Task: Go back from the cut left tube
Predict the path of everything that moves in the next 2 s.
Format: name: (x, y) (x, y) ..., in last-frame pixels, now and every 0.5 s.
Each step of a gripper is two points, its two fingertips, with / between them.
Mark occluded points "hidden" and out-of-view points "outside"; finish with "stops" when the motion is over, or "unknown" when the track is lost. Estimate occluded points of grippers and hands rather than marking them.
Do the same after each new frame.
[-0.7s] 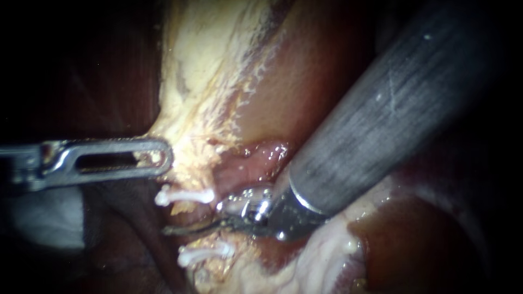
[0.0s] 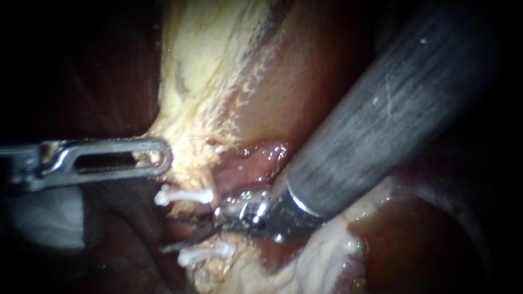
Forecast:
pale yellow gallbladder: (210, 86) (208, 86) (216, 86) (224, 87) (240, 89)
white surgical clip: (184, 196) (182, 195) (193, 196) (204, 197) (223, 197)
white surgical clip: (205, 254) (205, 254) (209, 253) (213, 252) (219, 253)
left gripper: (172, 157)/(167, 151) (170, 156)/(165, 150) (182, 157)/(177, 152) (195, 159)/(190, 153) (220, 159)/(216, 154)
right gripper: (169, 216)/(160, 250) (196, 236)/(200, 280) (257, 200)/(264, 250) (318, 164)/(329, 220) (333, 150)/(344, 207)

